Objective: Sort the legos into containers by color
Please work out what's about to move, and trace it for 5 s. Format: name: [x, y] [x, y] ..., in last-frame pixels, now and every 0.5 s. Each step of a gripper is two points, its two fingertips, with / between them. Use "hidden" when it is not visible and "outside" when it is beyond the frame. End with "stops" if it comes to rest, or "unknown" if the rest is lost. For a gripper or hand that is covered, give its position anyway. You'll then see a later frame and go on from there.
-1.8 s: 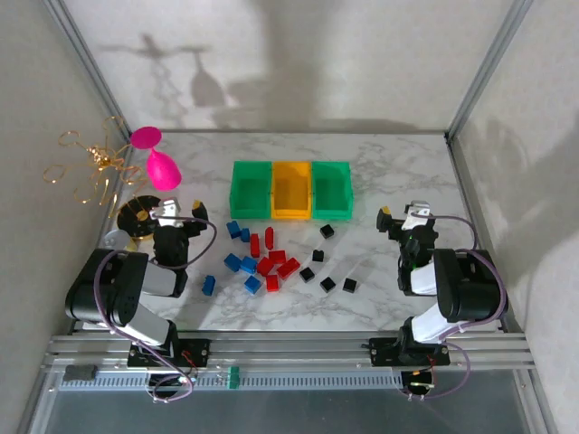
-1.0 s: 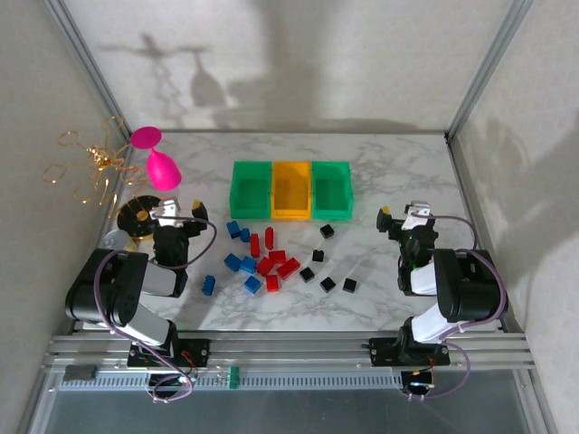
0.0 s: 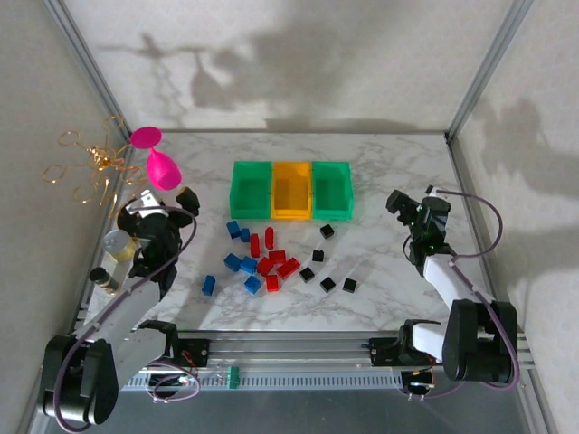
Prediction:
black lego brick: [327, 231] [327, 231] hidden [327, 231] [324, 231] hidden hidden hidden hidden [337, 192] [337, 192]
robot's left gripper: [155, 204]/[183, 189] [191, 222]/[215, 210] [228, 233]/[254, 226] [227, 230]/[253, 221] [227, 229]/[253, 220] [236, 218]/[263, 209] [244, 210]/[271, 201] [240, 206]/[267, 198] [233, 228]/[259, 221] [232, 240]/[259, 232] [232, 240]/[258, 231]
robot's right gripper: [398, 194]/[424, 209] [358, 216]/[385, 224] [325, 230]/[348, 229] [320, 231]/[336, 229] [319, 229]/[328, 227] [323, 195]/[332, 194] [330, 184]/[343, 183] [323, 190]/[342, 189] [310, 238]/[333, 237] [308, 249]/[325, 250] [313, 251]/[324, 251]

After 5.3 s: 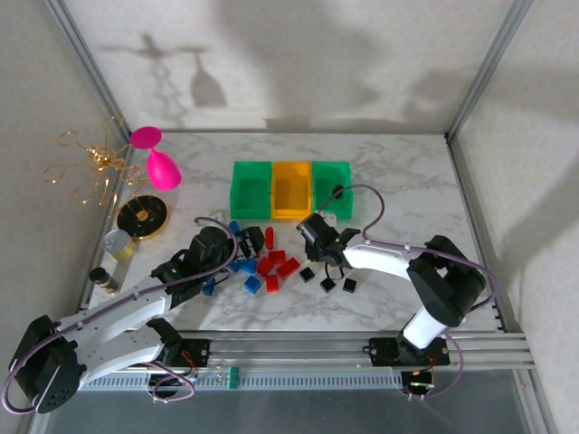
black lego brick: [317, 255] hidden hidden hidden hidden [337, 201] [337, 201] [337, 201] [337, 201] hidden hidden
robot's left gripper: [232, 240]/[258, 231] [239, 232]/[265, 223] [249, 219]/[276, 211] [250, 216]/[277, 209] [251, 229]/[278, 224] [252, 248]/[279, 244] [252, 252]/[279, 248] [253, 252]/[280, 248] [251, 249]/[278, 244] [236, 229]/[264, 222] [229, 220]/[257, 210]
robot's right gripper: [314, 248]/[323, 248] [324, 200]/[333, 201] [324, 182]/[334, 182] [323, 179]/[340, 179] [328, 222]/[349, 223] [330, 262]/[354, 266] [341, 277]/[360, 283] [347, 281]/[358, 284] [343, 265]/[352, 267] [340, 201]/[348, 203] [325, 183]/[339, 184]

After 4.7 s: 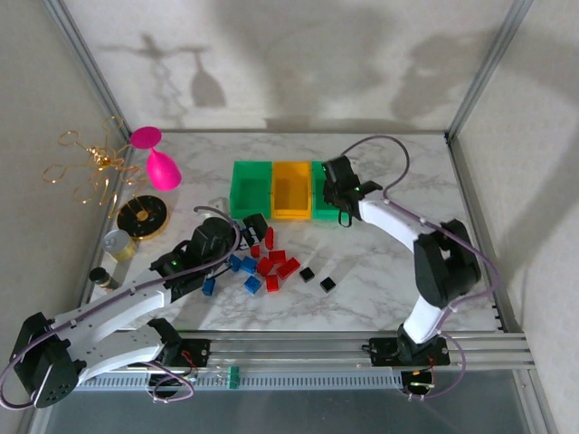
black lego brick: [327, 284] [327, 284] [327, 284] [327, 284] hidden hidden hidden hidden hidden [323, 185] [323, 185]
robot's left gripper: [232, 226]/[259, 217] [230, 220]/[258, 211] [234, 225]/[261, 217] [237, 249]/[264, 241] [234, 254]/[258, 244] [232, 254]/[257, 244] [232, 254]/[257, 244] [232, 239]/[258, 230] [231, 227]/[259, 217] stops
robot's right gripper: [334, 190]/[343, 191] [324, 181]/[340, 182] [327, 200]/[347, 201] [319, 258]/[342, 256] [310, 283]/[333, 280] [317, 287]/[332, 284] [317, 277]/[326, 276] [328, 221]/[337, 221] [328, 182]/[338, 183] [323, 172]/[339, 173] [318, 198]/[338, 198]

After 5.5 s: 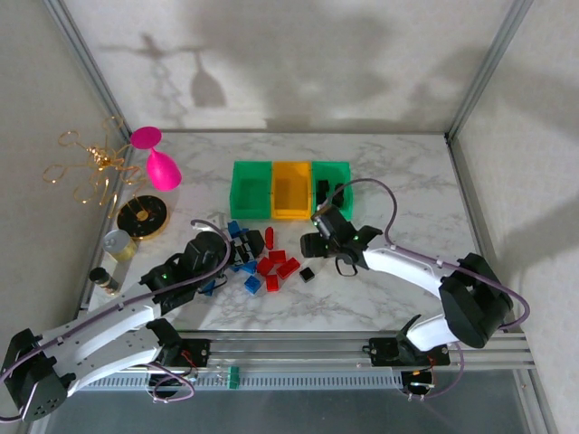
black lego brick: [307, 274] [307, 274] hidden hidden hidden hidden hidden hidden hidden [331, 189] [331, 189]
robot's left gripper: [233, 243]/[259, 234] [230, 249]/[256, 238] [229, 249]/[254, 238] [229, 248]/[254, 237] [236, 233]/[263, 225] [232, 223]/[260, 214] [233, 219]/[261, 209] [230, 219]/[256, 209] [220, 237]/[246, 227] [215, 247]/[240, 235] [214, 247]/[239, 235]
robot's right gripper: [307, 245]/[330, 242] [297, 271]/[319, 265] [300, 278]/[315, 273] [303, 272]/[313, 270] [314, 225]/[325, 224] [324, 187]/[335, 187] [319, 177]/[334, 177] [319, 182]/[337, 183] [298, 227]/[320, 226] [288, 249]/[309, 248] [278, 265]/[302, 262]

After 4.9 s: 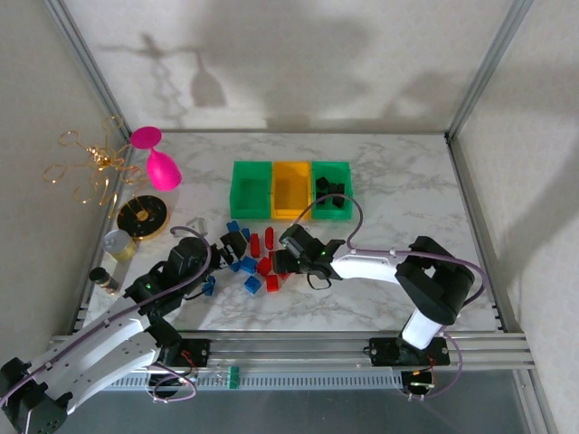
long red lego brick: [288, 268] [295, 271] [298, 271] [299, 271] [300, 271] hidden [296, 192] hidden [295, 192] stops
robot's left gripper: [214, 248]/[239, 235] [213, 249]/[238, 236] [212, 249]/[237, 237] [213, 249]/[238, 237] [213, 248]/[238, 236] [214, 238]/[240, 225] [218, 231]/[243, 218] [215, 230]/[240, 217] [207, 242]/[233, 229] [204, 247]/[230, 234] [202, 246]/[228, 233]
robot's right gripper: [279, 262]/[302, 260] [286, 267]/[311, 266] [292, 273]/[315, 272] [296, 269]/[309, 267] [297, 261]/[305, 260] [299, 199]/[307, 199] [288, 183]/[302, 181] [281, 203]/[299, 199] [271, 263]/[288, 253] [265, 275]/[281, 265] [257, 270]/[273, 259]

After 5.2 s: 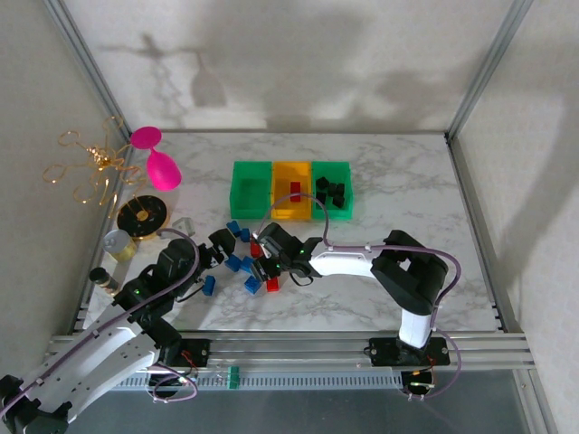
robot's left gripper: [202, 246]/[227, 232] [201, 246]/[227, 232] [201, 244]/[226, 230] [199, 244]/[224, 230] [199, 244]/[224, 230] [203, 239]/[229, 226] [213, 228]/[239, 215] [214, 226]/[239, 214] [206, 237]/[230, 225] [200, 248]/[224, 234] [198, 248]/[222, 233]
robot's right gripper: [257, 269]/[271, 259] [259, 267]/[271, 259] [259, 267]/[273, 258] [259, 271]/[276, 261] [261, 270]/[272, 262] [280, 217]/[293, 214] [283, 184]/[297, 181] [282, 186]/[301, 183] [274, 237]/[293, 229] [267, 263]/[288, 253] [269, 253]/[287, 245]

